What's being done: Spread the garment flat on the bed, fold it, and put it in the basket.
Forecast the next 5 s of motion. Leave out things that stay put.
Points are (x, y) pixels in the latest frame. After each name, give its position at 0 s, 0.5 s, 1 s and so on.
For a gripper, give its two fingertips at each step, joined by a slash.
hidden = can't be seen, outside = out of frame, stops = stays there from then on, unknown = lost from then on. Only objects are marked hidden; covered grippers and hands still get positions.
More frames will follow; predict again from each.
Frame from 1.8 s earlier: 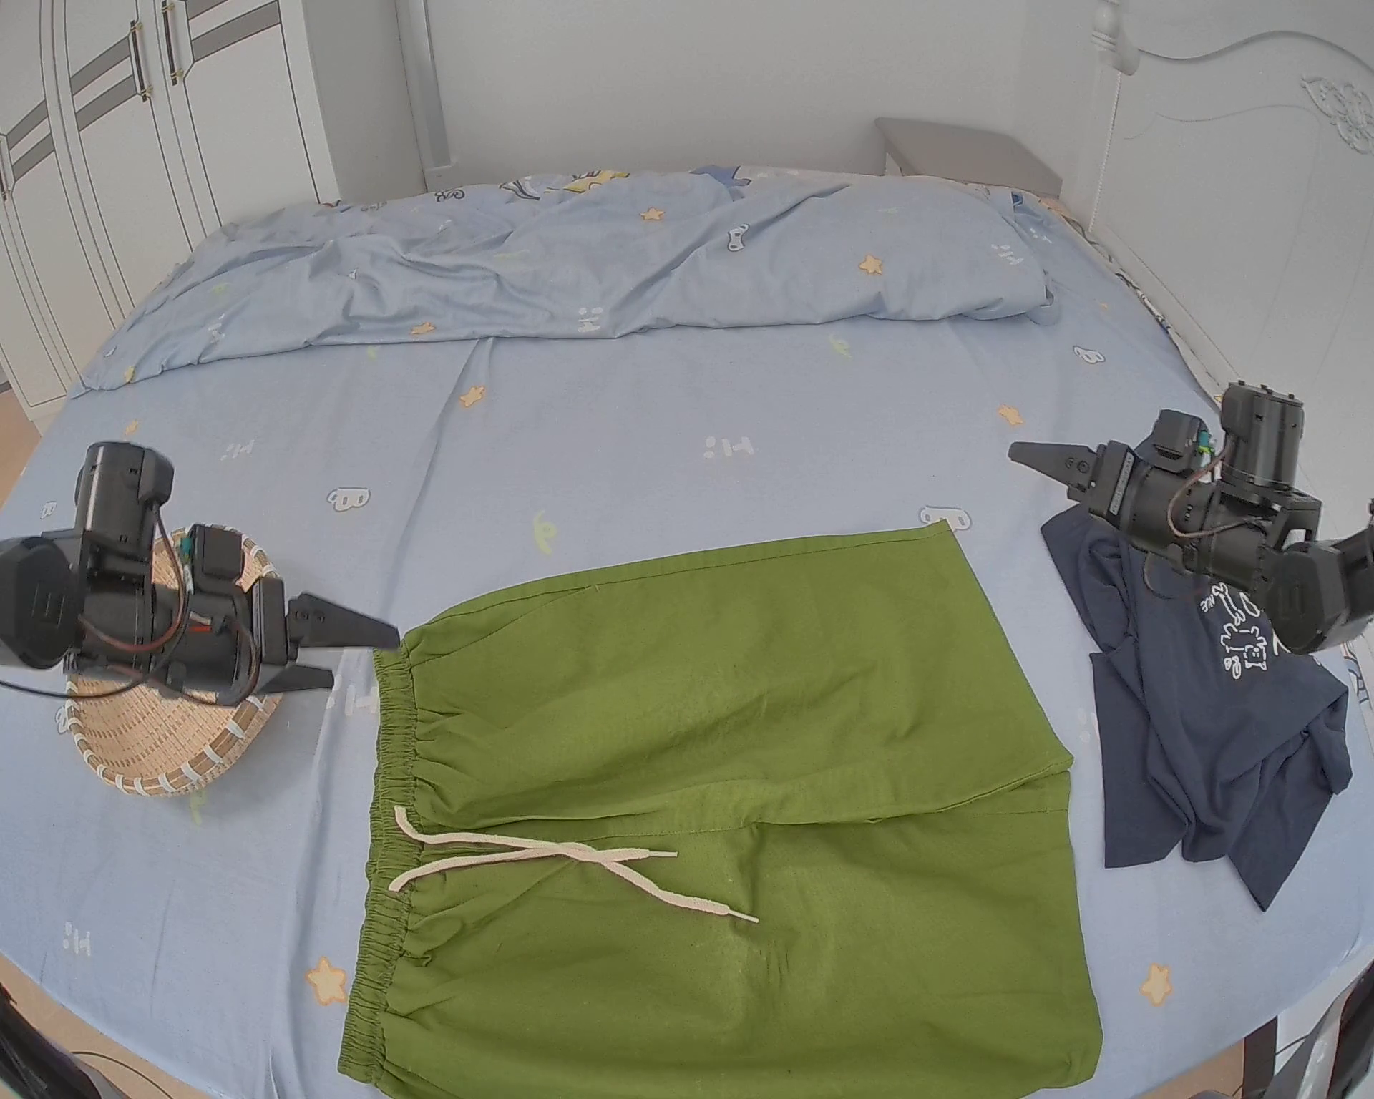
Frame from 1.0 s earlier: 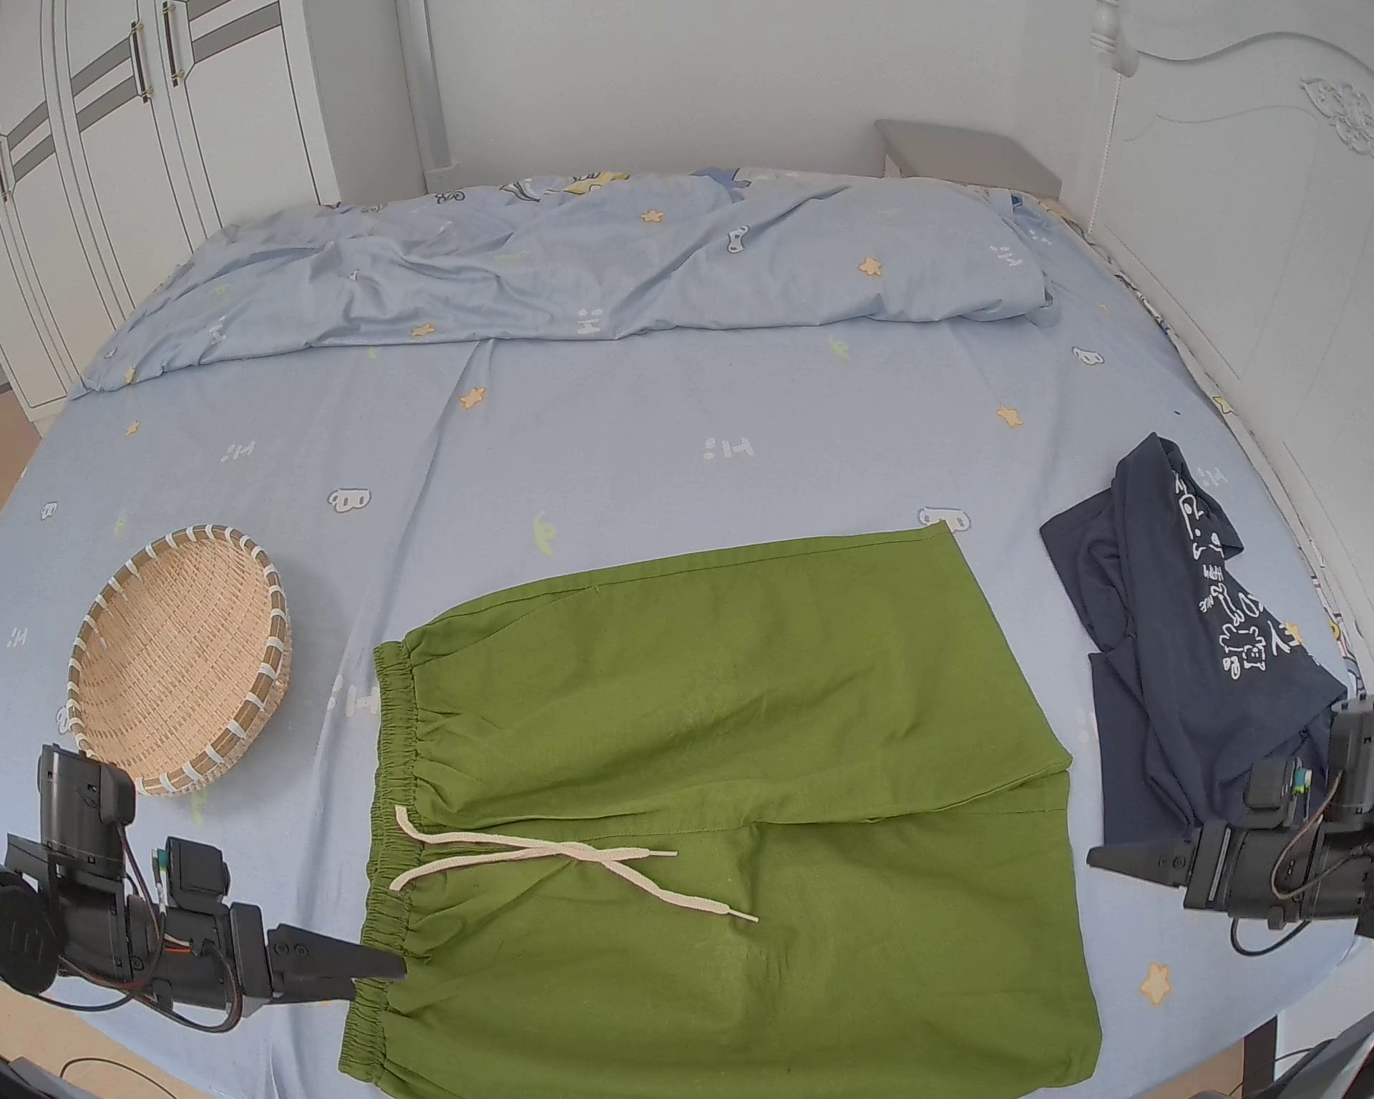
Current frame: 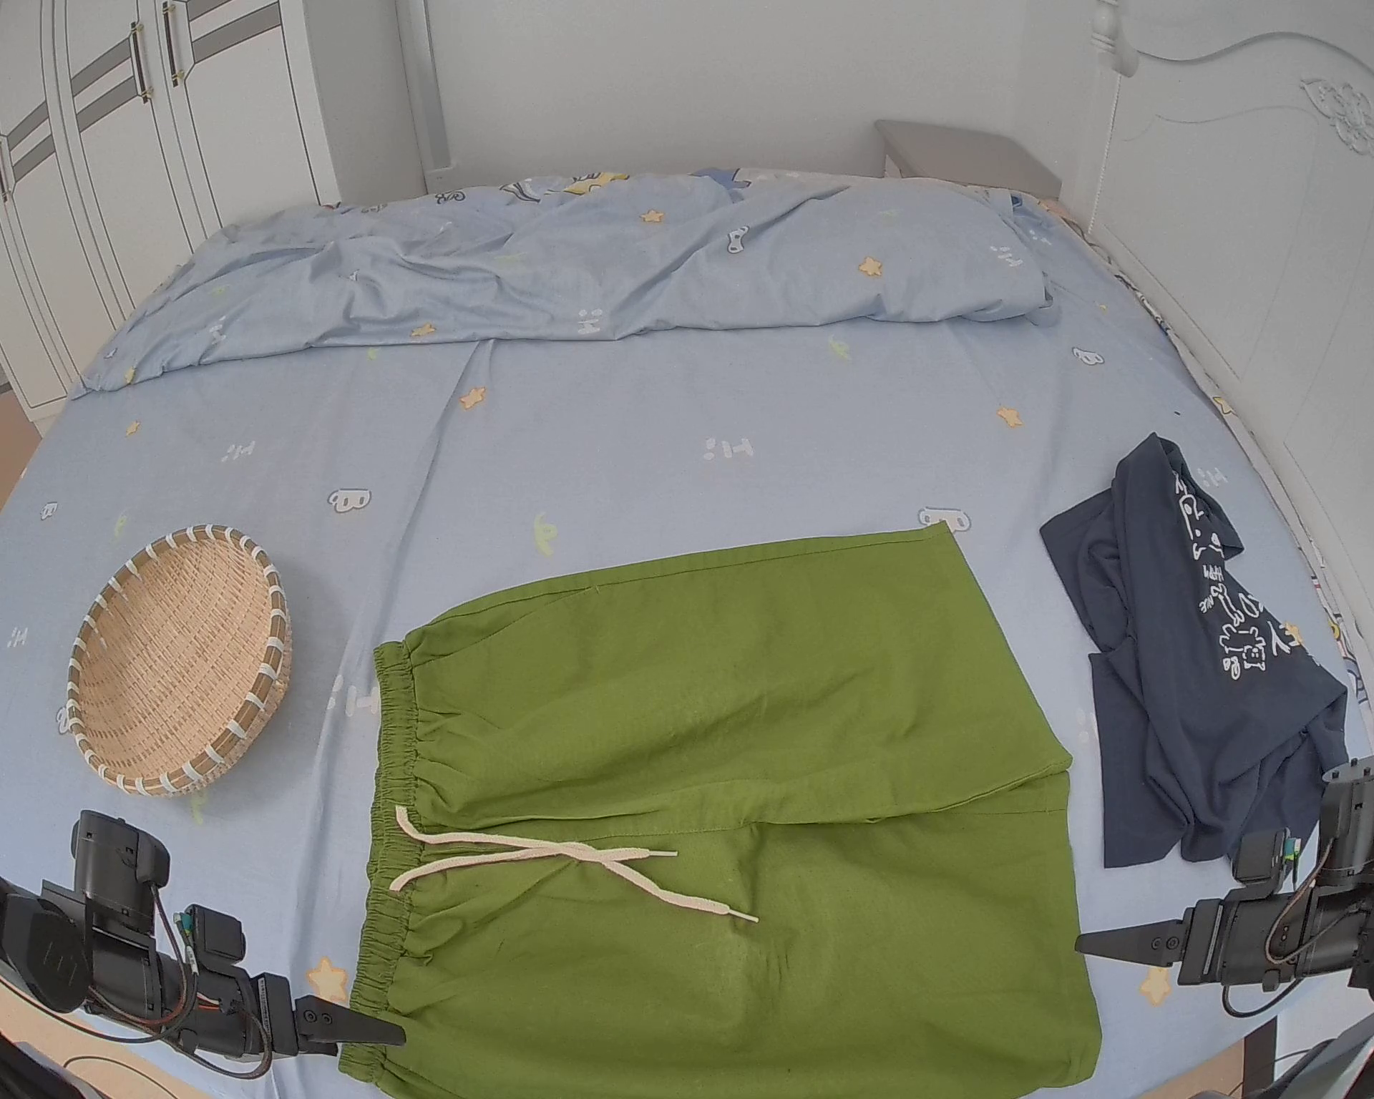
green shorts: (726, 826) (726, 826) (726, 826) (724, 826) (724, 826) (724, 826) (724, 826) (723, 826) (721, 826) (722, 815) (727, 775)
robot's left gripper: (331, 1039)/(394, 1026) (369, 1047)/(434, 1030) (396, 1052)/(403, 1051) (366, 1033)/(372, 1030) (367, 1034)/(373, 1032) (366, 1035)/(373, 1033) (365, 1033)/(372, 1031) (362, 1030)/(369, 1028) (357, 1027)/(364, 1025) (361, 1018)/(367, 1014) (334, 839)/(340, 832)
robot's right gripper: (1071, 946)/(1121, 946) (1070, 948)/(1118, 949) (1066, 960)/(1116, 958) (1032, 1060)/(1090, 1028) (1008, 1095)/(1065, 1060) outside/(1047, 1069) outside/(1050, 1075) outside (1053, 1076)/(1057, 1074) (1064, 1023)/(1067, 1021) (1081, 841)/(1085, 841)

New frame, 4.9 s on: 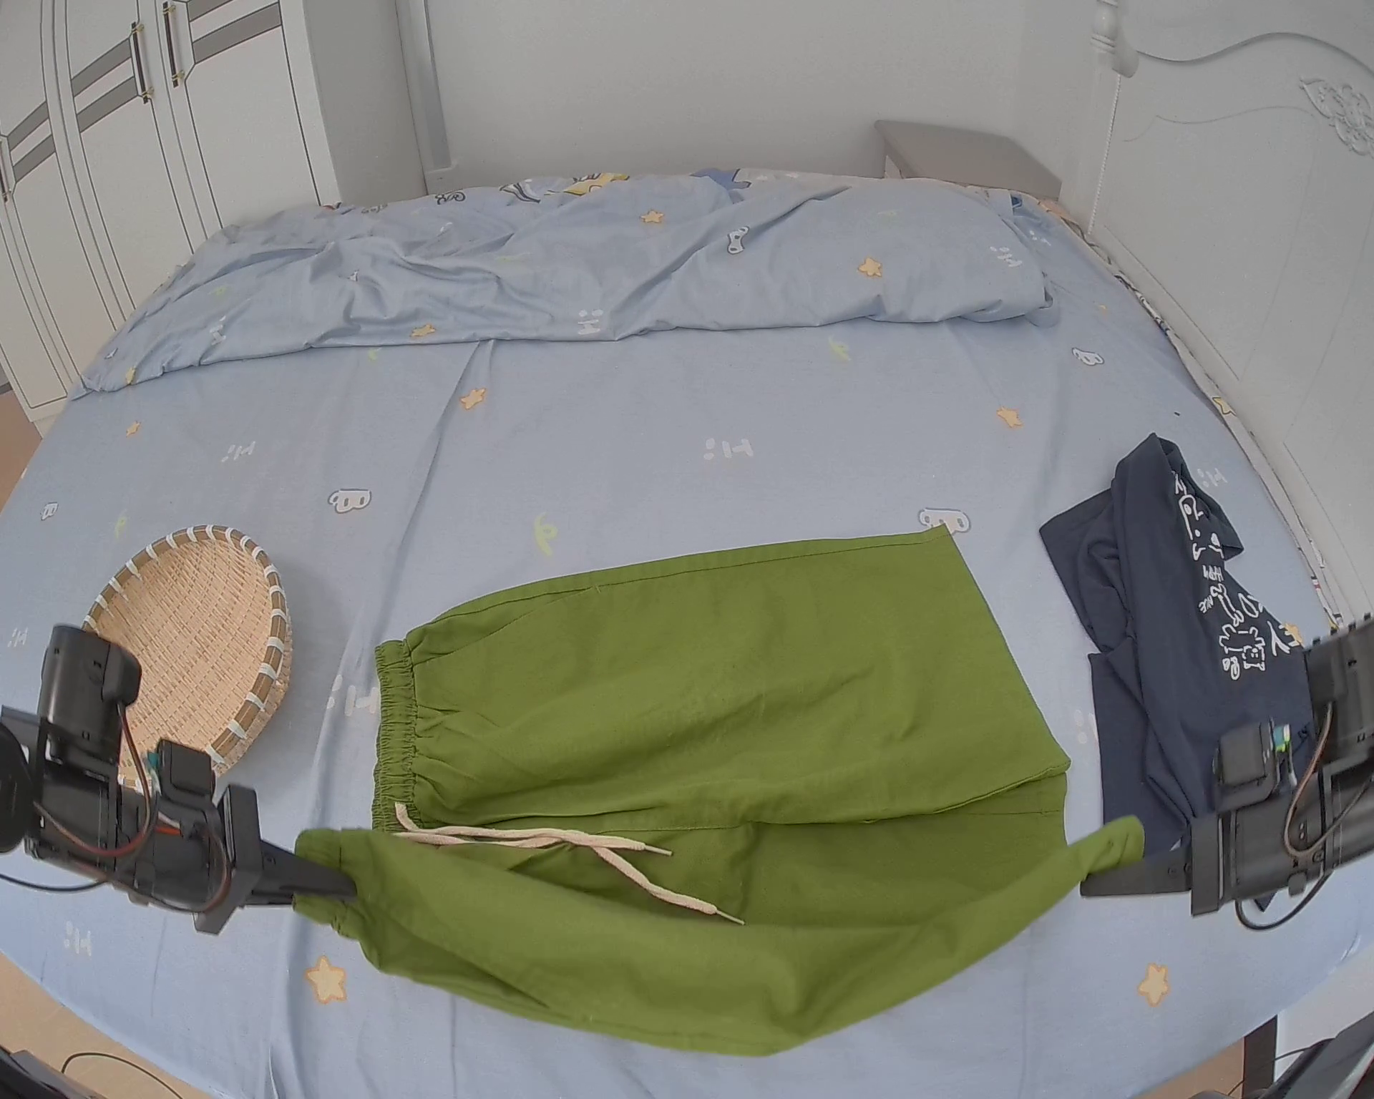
green shorts: (726, 788) (730, 726) (735, 677) (739, 681) (742, 686) (744, 689) (746, 695) (767, 716) (756, 697) (745, 680) (733, 675)
robot's left gripper: (339, 887)/(345, 881) (340, 702)/(346, 693) (364, 633)/(370, 624) (377, 666)/(383, 657) (379, 684)/(386, 675) (368, 671)/(374, 662) (365, 671)/(371, 663) (371, 699)/(377, 691) (359, 682)/(365, 675) (354, 648)/(360, 641) (363, 633)/(368, 626)
robot's right gripper: (1077, 894)/(1081, 892) (1067, 649)/(1070, 650) (1014, 516)/(1018, 518) (1025, 572)/(1029, 574) (1100, 675)/(1102, 675) (1071, 536)/(1074, 538) (1076, 573)/(1079, 574) (1159, 646)/(1159, 646) (1083, 557)/(1086, 558) (1013, 479)/(1017, 482) (984, 460)/(987, 462)

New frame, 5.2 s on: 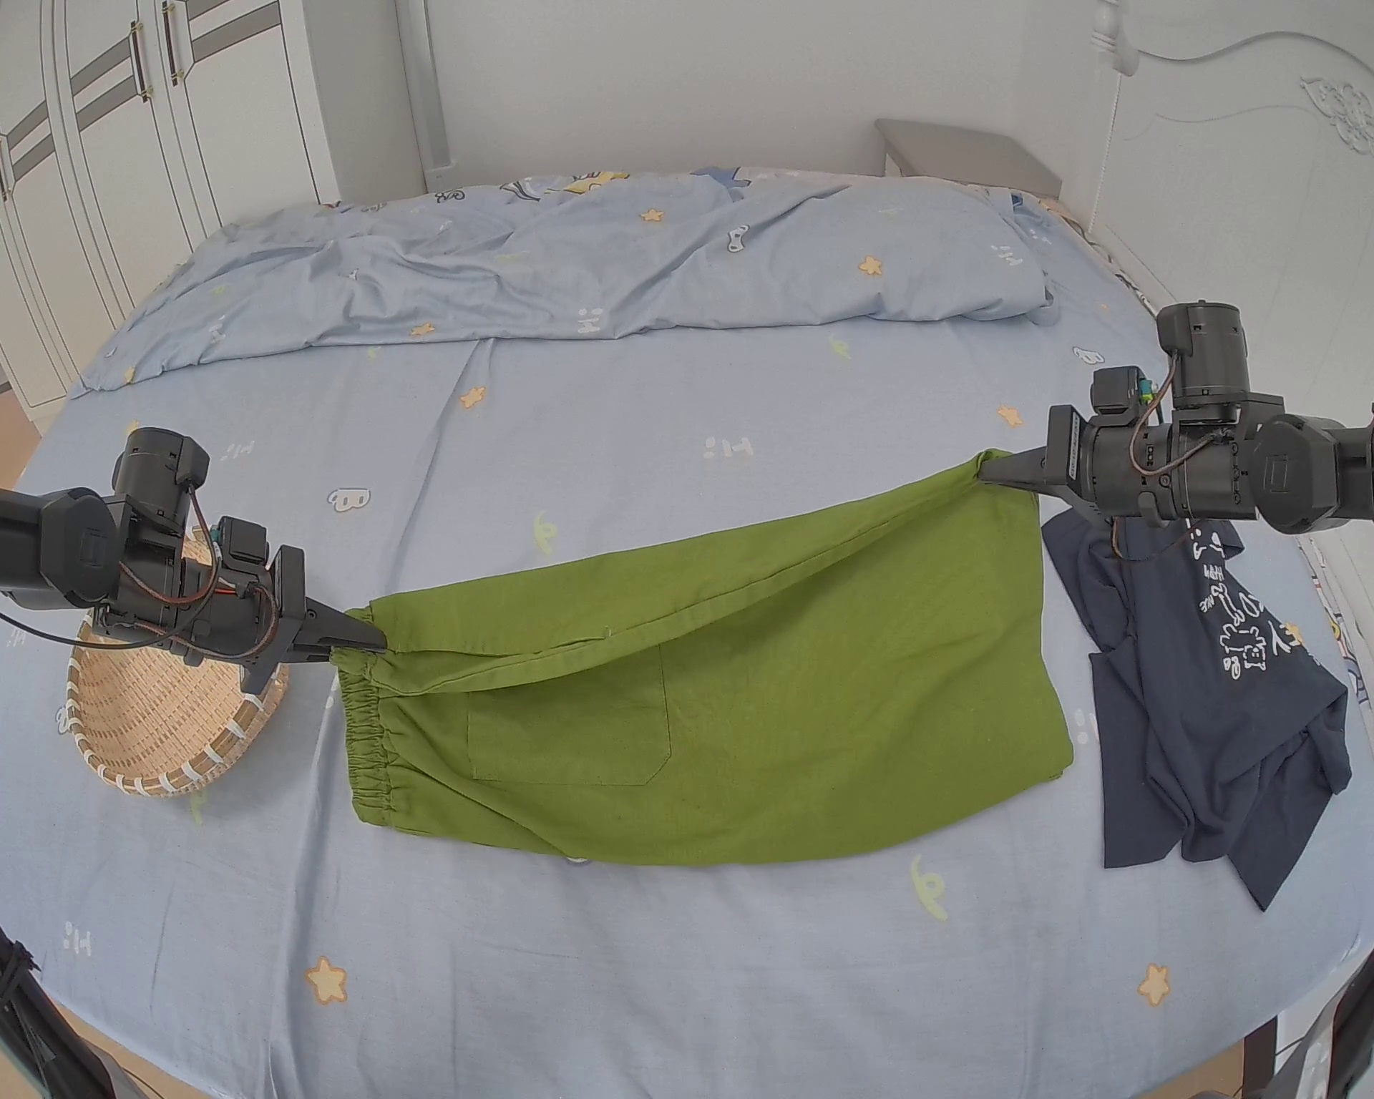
green shorts: (728, 676) (726, 687) (720, 695) (711, 700) (704, 694) stops
robot's left gripper: (369, 640)/(375, 633) (376, 652)/(382, 646) (371, 670)/(412, 622) (407, 631)/(457, 559) (419, 605)/(457, 529) (376, 681)/(418, 606) (351, 752)/(400, 711) (367, 754)/(417, 715) (390, 757)/(441, 720) (419, 737)/(431, 727) (405, 720)/(413, 712)
robot's right gripper: (976, 476)/(980, 479) (967, 501)/(971, 503) (927, 511)/(973, 536) (918, 534)/(981, 567) (955, 566)/(1018, 599) (999, 547)/(1056, 579) (993, 573)/(1050, 599) (993, 575)/(1050, 600) (992, 579)/(1049, 603) (994, 575)/(1051, 601) (1003, 589)/(1062, 618)

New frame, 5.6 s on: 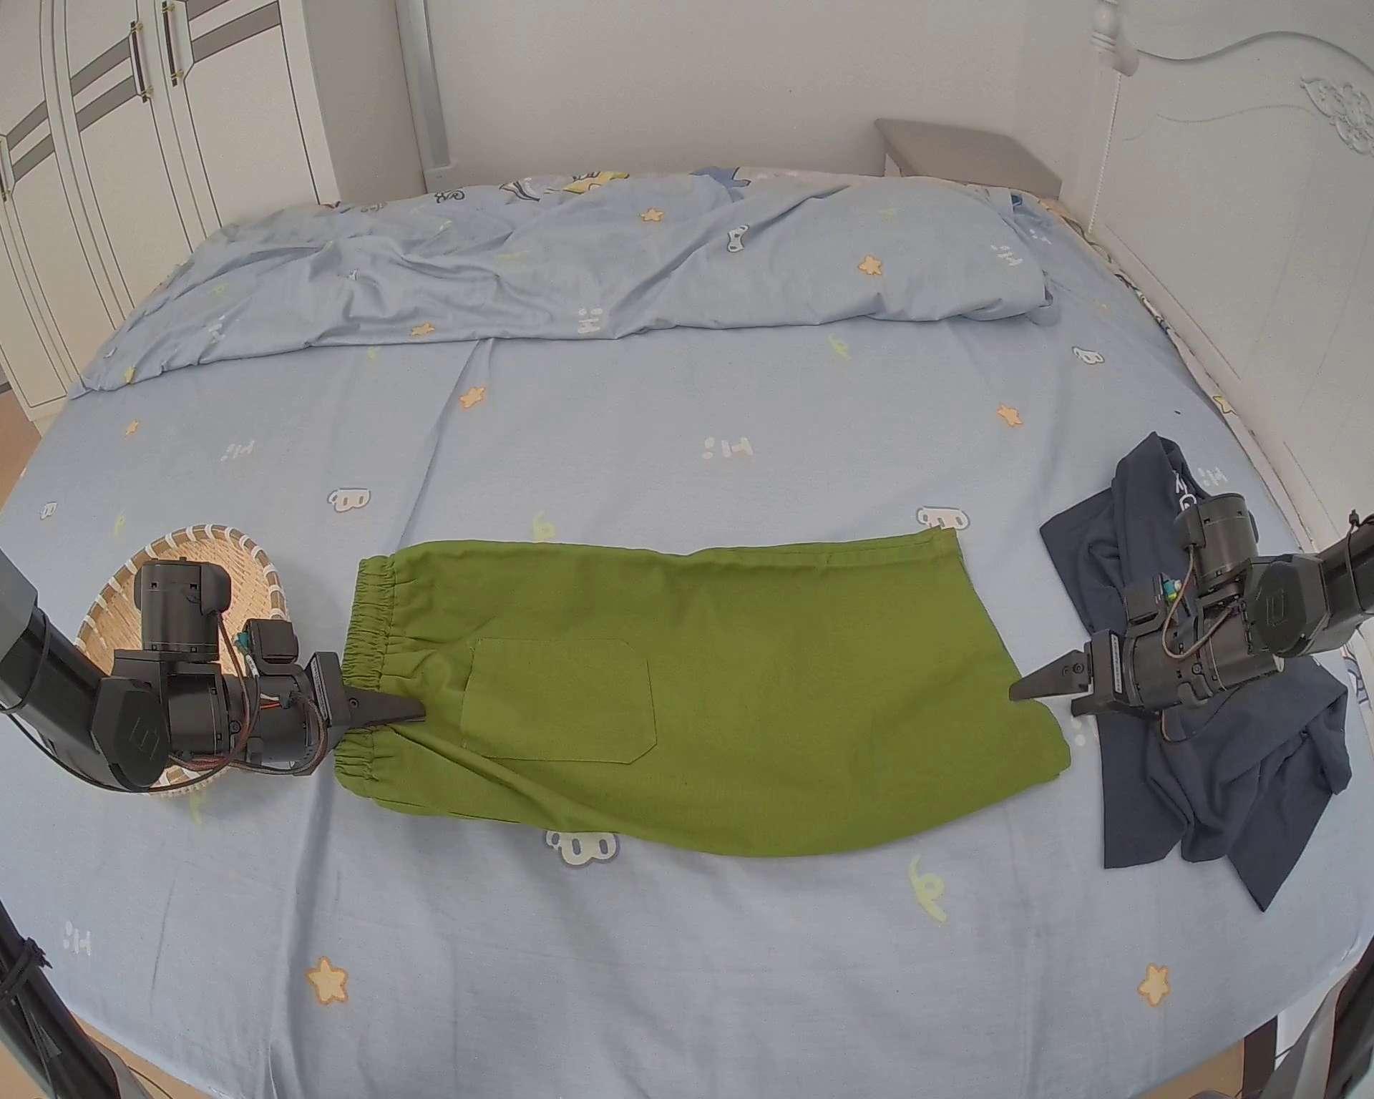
green shorts: (696, 691) (696, 692) (696, 693) (700, 689) (711, 711) (713, 822) (697, 912) (671, 920) (629, 922) (582, 901) (600, 883)
robot's left gripper: (403, 710)/(412, 702) (406, 710)/(415, 702) (407, 711)/(416, 702) (405, 709)/(414, 700) (402, 733)/(411, 724) (384, 832)/(393, 825) (352, 931)/(361, 926) (347, 937)/(357, 932) (292, 931)/(302, 925) (223, 832)/(234, 829) (292, 806)/(308, 809)
robot's right gripper: (1006, 697)/(1065, 712) (976, 728)/(1029, 743) (968, 731)/(1006, 755) (1006, 729)/(1010, 732) (1038, 709)/(1042, 711) (1055, 847)/(1059, 848) (1045, 970)/(1049, 969) (1016, 981)/(1054, 969) (1056, 847)/(1092, 845) (1089, 780)/(1121, 777) (1083, 792)/(1120, 781)

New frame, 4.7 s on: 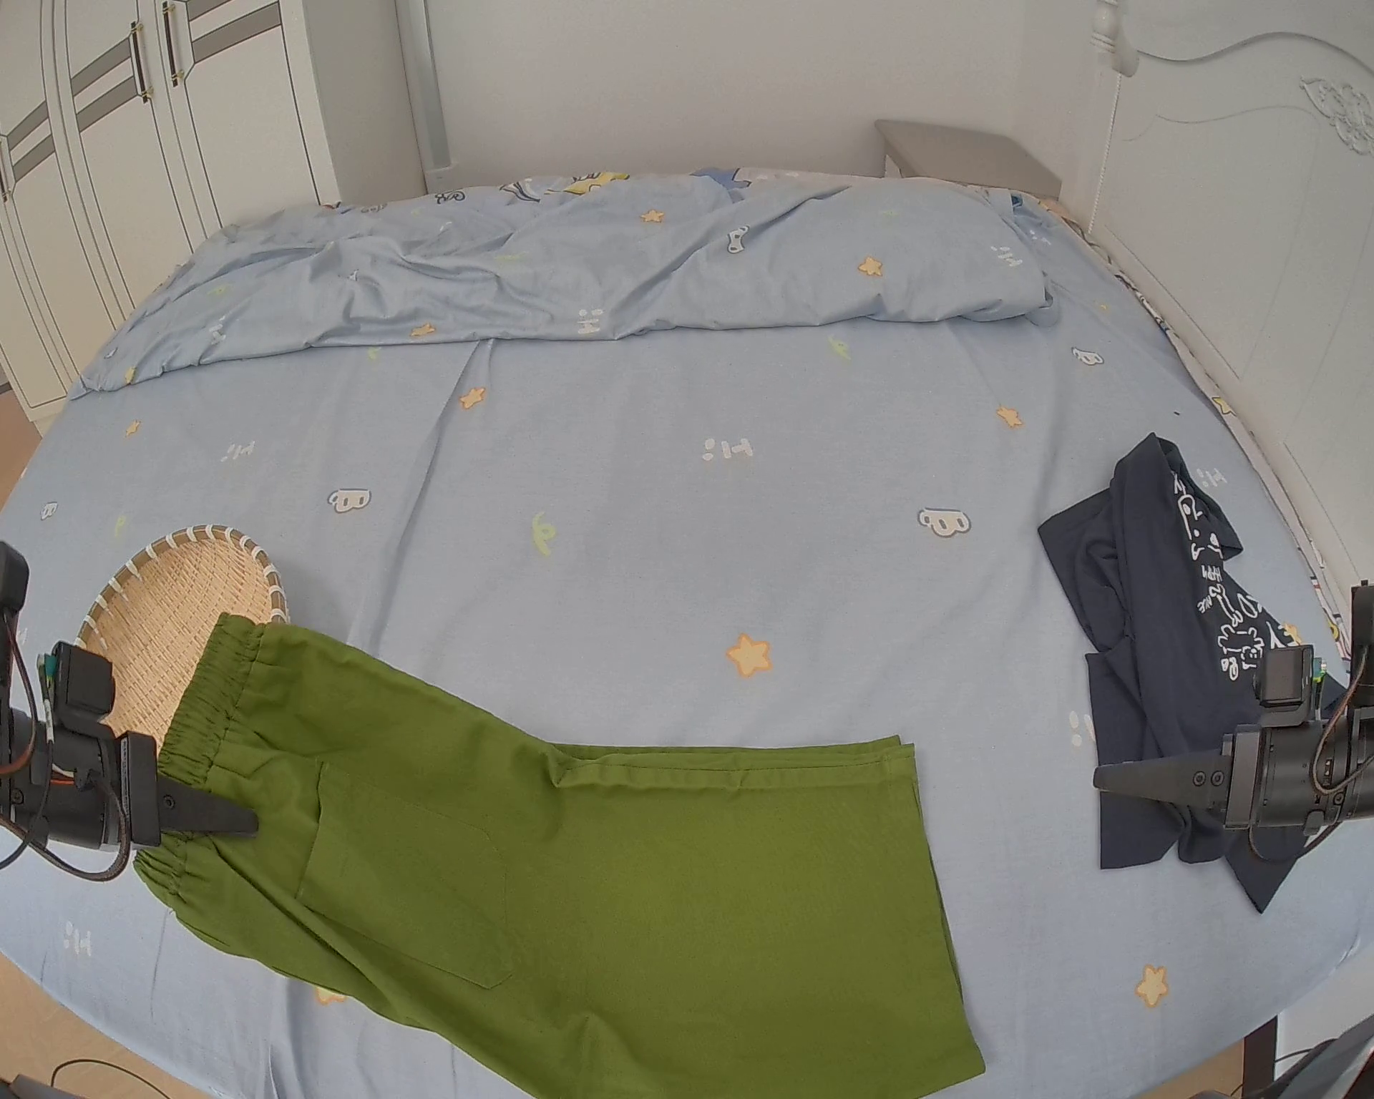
green shorts: (580, 893) (614, 876) (681, 889) (738, 902) (755, 914) (762, 919) (762, 919) (765, 919) (772, 921) (772, 920) (738, 900)
robot's left gripper: (234, 812)/(246, 810) (356, 824)/(376, 832) (614, 877)/(643, 890) (721, 905)/(748, 920) (804, 874)/(958, 960) (780, 769)/(925, 802) (540, 854)/(631, 843) (552, 880)/(635, 871) (609, 902)/(693, 901) (646, 915)/(701, 915) (636, 918)/(644, 917)
robot's right gripper: (1091, 781)/(1123, 776) (1073, 805)/(1114, 789) (1059, 827)/(1102, 804) (1060, 826)/(1104, 803) (1060, 826)/(1104, 803) (1061, 827)/(1104, 803) (960, 939)/(1000, 868) (837, 1028)/(896, 964) (861, 1092)/(925, 1036) (882, 1060)/(942, 1006) (950, 854)/(1002, 831)

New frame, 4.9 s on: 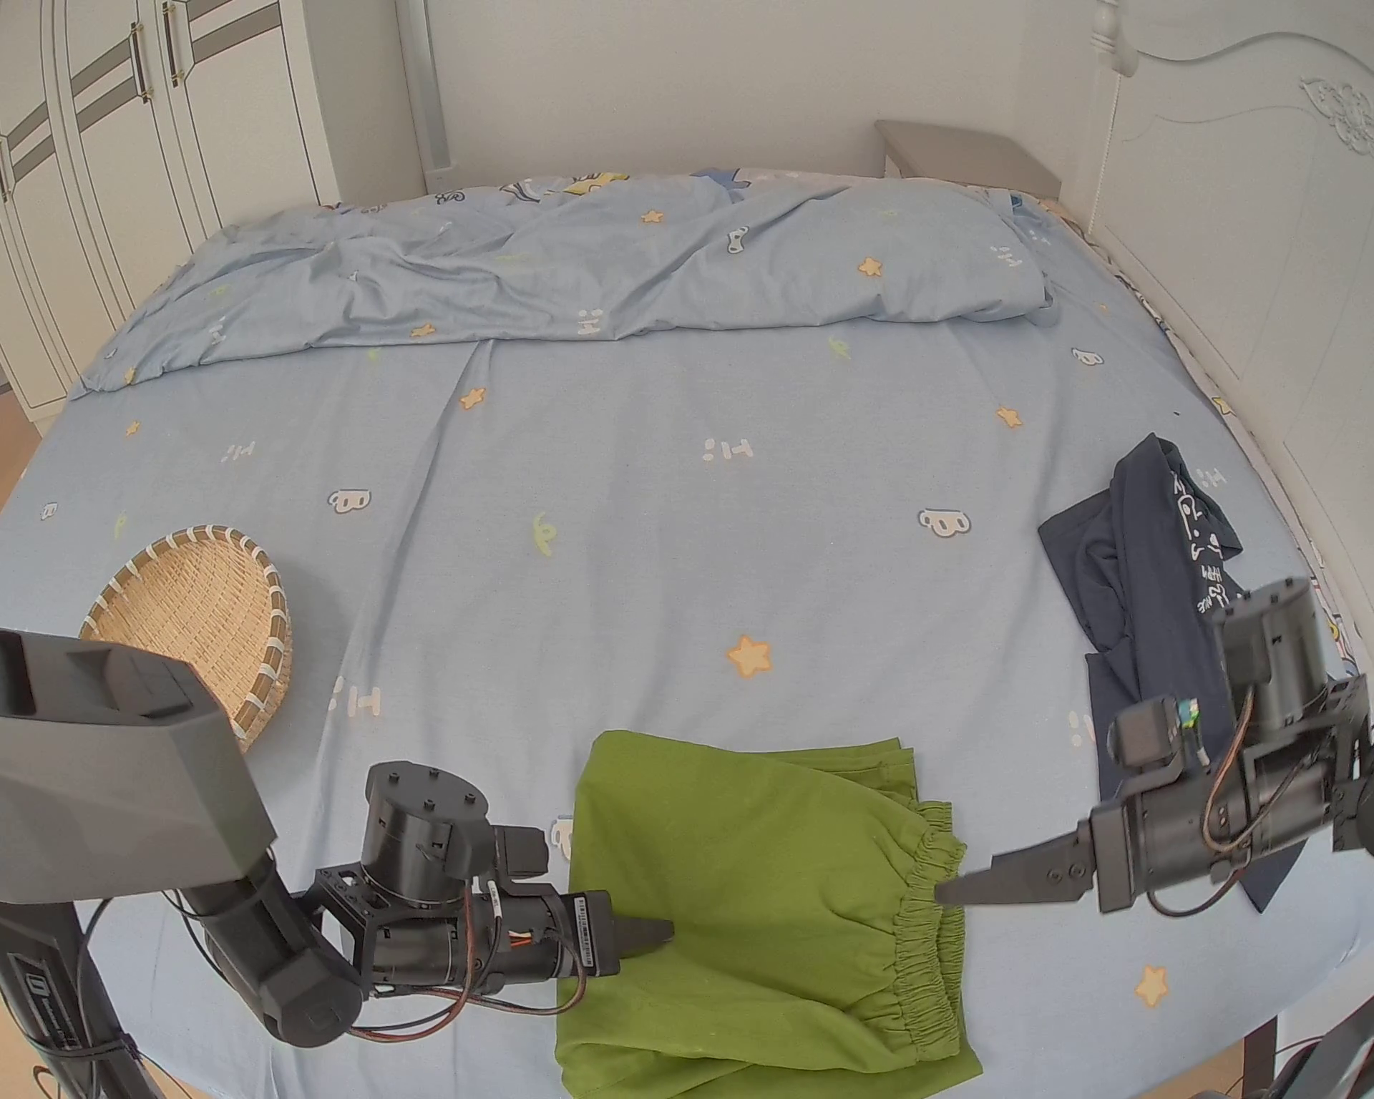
green shorts: (760, 919) (651, 823) (561, 743) (559, 738) (542, 712) (523, 655) (432, 496) (333, 569) (333, 642) (345, 666) (356, 691)
robot's left gripper: (655, 920)/(663, 920) (583, 827)/(591, 824) (519, 660)/(527, 655) (520, 662)/(528, 658) (505, 658)/(513, 656) (498, 587)/(507, 586) (356, 399)/(363, 396) (248, 450)/(254, 446) (223, 544)/(229, 539) (272, 685)/(278, 681) (265, 707)/(290, 689)
robot's right gripper: (932, 901)/(987, 870) (1011, 738)/(1057, 740) (1031, 708)/(1076, 717) (1033, 705)/(1078, 714) (1041, 696)/(1085, 706) (1052, 685)/(1094, 696) (1054, 684)/(1096, 695) (1065, 676)/(1104, 686) (1079, 674)/(1114, 683) (1095, 666)/(1126, 675) (1096, 666)/(1127, 675)

